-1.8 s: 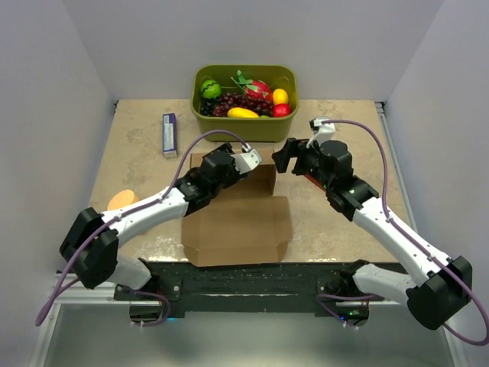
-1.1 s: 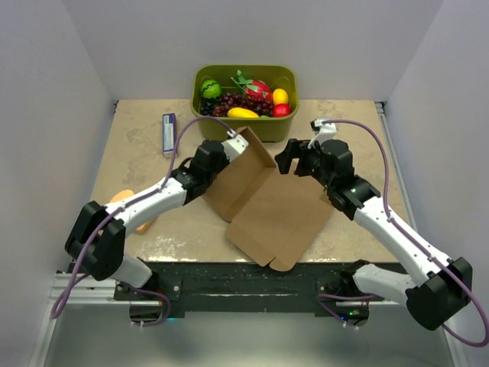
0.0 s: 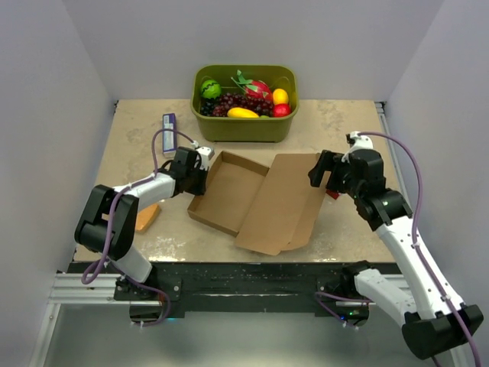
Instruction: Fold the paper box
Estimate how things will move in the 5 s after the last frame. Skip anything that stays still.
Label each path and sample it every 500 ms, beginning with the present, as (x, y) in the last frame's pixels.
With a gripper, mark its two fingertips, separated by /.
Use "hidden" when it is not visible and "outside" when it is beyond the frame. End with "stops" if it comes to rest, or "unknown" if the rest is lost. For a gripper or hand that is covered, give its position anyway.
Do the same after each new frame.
brown cardboard box: (259, 200) (259, 200) (258, 199) (264, 173) (263, 177) (259, 184) (257, 187) (257, 189) (253, 189) (250, 188) (248, 187)
robot's left gripper: (204, 189)/(204, 189) (204, 189)/(204, 189) (197, 182)/(214, 187) (190, 140)/(214, 153) (194, 122)/(212, 139) (201, 129)/(216, 147) (208, 135)/(216, 145) (216, 146)/(216, 146) (212, 149)/(212, 149) stops
robot's right gripper: (310, 172)/(336, 176) (306, 182)/(326, 184) (306, 181)/(310, 182) (285, 135)/(286, 135) (269, 132)/(269, 131) (260, 137)/(261, 136) (255, 140)/(256, 139) (251, 143)/(261, 129) (300, 139)/(326, 135) (305, 166)/(329, 166) (302, 175)/(309, 175)

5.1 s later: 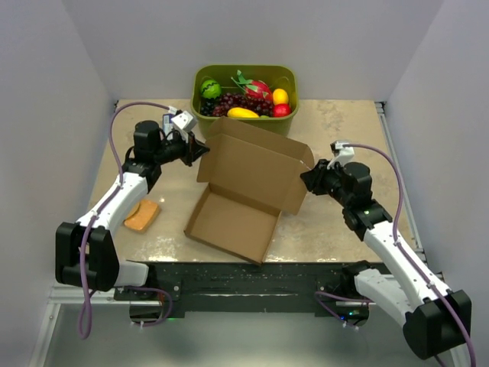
brown cardboard box: (248, 187) (241, 170) (244, 154) (246, 165) (247, 173) (247, 180) (246, 184) (244, 183) stops
robot's left gripper: (209, 147)/(209, 147) (205, 135)/(205, 135) (204, 127)/(204, 127) (207, 141)/(207, 141) (210, 151)/(210, 151) (210, 162)/(210, 162) (211, 167)/(211, 167) (209, 168)/(209, 168) stops
robot's right gripper: (302, 174)/(305, 174) (288, 157)/(289, 157) (286, 131)/(287, 131) (286, 143)/(287, 143) (289, 150)/(290, 151) (288, 158)/(290, 158) (287, 160)/(289, 161) (282, 158)/(284, 158) (280, 156)/(282, 157) stops

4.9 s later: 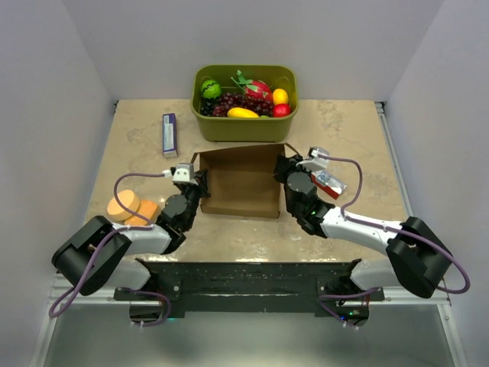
brown cardboard box: (241, 180) (244, 184) (247, 185) (250, 186) (251, 187) (254, 191) (253, 188) (251, 184) (255, 165) (252, 161) (249, 161)
robot's left gripper: (207, 169)/(207, 169) (208, 176)/(208, 176) (211, 178)/(211, 178) (213, 176)/(213, 176) (214, 177)/(214, 177) (219, 175)/(219, 175) (209, 171)/(225, 175) (197, 185)/(216, 189) (187, 178)/(209, 181) (147, 194)/(171, 184) (96, 198)/(120, 179)
robot's right gripper: (278, 156)/(280, 157) (277, 167)/(286, 170) (277, 177)/(300, 181) (284, 193)/(308, 191) (277, 181)/(301, 174) (258, 183)/(282, 164) (255, 176)/(263, 168) (252, 160)/(253, 160) (266, 141)/(266, 140) (259, 137)/(260, 136) (258, 137)/(259, 136)

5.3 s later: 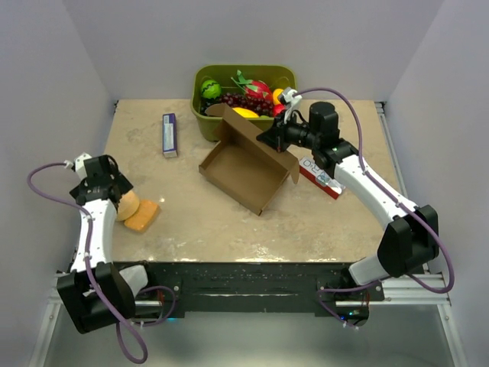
round orange sponge: (124, 205) (125, 206) (126, 200) (133, 184) (158, 160) (221, 160) (231, 181) (247, 194) (241, 202) (246, 196) (247, 197)
rectangular orange sponge: (142, 216) (147, 222) (147, 222) (147, 222) (147, 222) (147, 222) (147, 222) (147, 222) (159, 216) (185, 195) (184, 193)
robot's left gripper: (97, 207)/(119, 189) (112, 216)/(133, 198) (115, 213)/(135, 196) (125, 198)/(131, 194) (151, 166)/(159, 165) (208, 162)/(218, 162) (194, 166)/(218, 165) (141, 208)/(166, 196) (150, 221)/(174, 211) (184, 195)/(208, 190) (167, 178)/(192, 183)

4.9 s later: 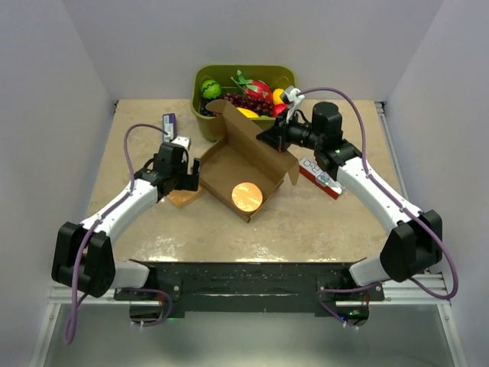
brown cardboard box: (245, 161) (245, 161) (245, 161) (245, 161) (245, 161) (245, 161) (245, 161) (243, 165) (242, 173) stops
round orange sponge: (247, 197) (247, 197) (247, 197) (247, 197) (248, 197) (248, 197) (248, 197) (250, 197) (255, 197) stops
rectangular orange sponge: (184, 193) (183, 193) (182, 193) (181, 190) (180, 188) (209, 167) (230, 172) (238, 171) (238, 176) stops
robot's left gripper: (167, 178)/(193, 182) (174, 178)/(194, 193) (175, 178)/(194, 192) (178, 185)/(190, 193) (180, 172)/(195, 180) (208, 150)/(222, 158) (214, 150)/(235, 160) (181, 143)/(207, 150) (174, 145)/(200, 153) (178, 141)/(202, 148) (175, 139)/(197, 147)
robot's right gripper: (258, 135)/(258, 135) (258, 135)/(258, 135) (258, 136)/(258, 135) (258, 136)/(259, 135) (258, 135)/(259, 135) (259, 135)/(260, 134) (260, 134)/(260, 134) (254, 140)/(254, 139) (239, 154)/(244, 144) (260, 137)/(285, 124) (273, 178)/(296, 172)

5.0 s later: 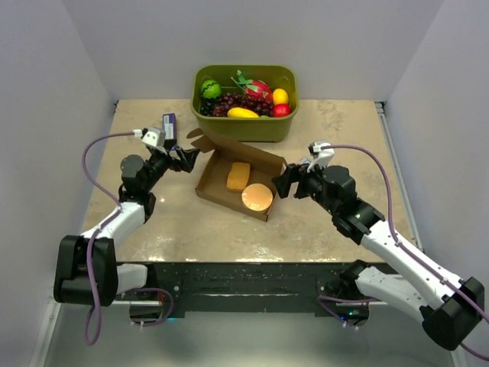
brown cardboard box: (241, 175) (240, 175) (240, 172) (242, 169) (245, 166) (245, 163) (246, 171) (244, 182) (236, 186) (235, 188) (240, 186)
round orange sponge: (257, 197) (257, 197) (257, 197) (258, 196) (261, 194) (261, 193) (265, 193) (265, 192) (256, 199) (254, 201) hidden
robot's left gripper: (176, 139)/(198, 147) (180, 134)/(201, 144) (189, 134)/(204, 144) (199, 137)/(202, 139) (212, 137)/(212, 137) (212, 135)/(212, 135) (208, 154)/(208, 154) (205, 166)/(205, 166) (200, 171)/(200, 171) (199, 175)/(199, 175) (188, 187)/(206, 188)
robot's right gripper: (273, 178)/(296, 172) (271, 169)/(290, 167) (275, 168)/(287, 168) (275, 168)/(285, 167) (279, 166)/(285, 166) (280, 164)/(285, 164) (283, 164)/(286, 164) (277, 174)/(288, 173) (267, 192)/(289, 186) (253, 174)/(265, 167) (241, 191)/(253, 189)

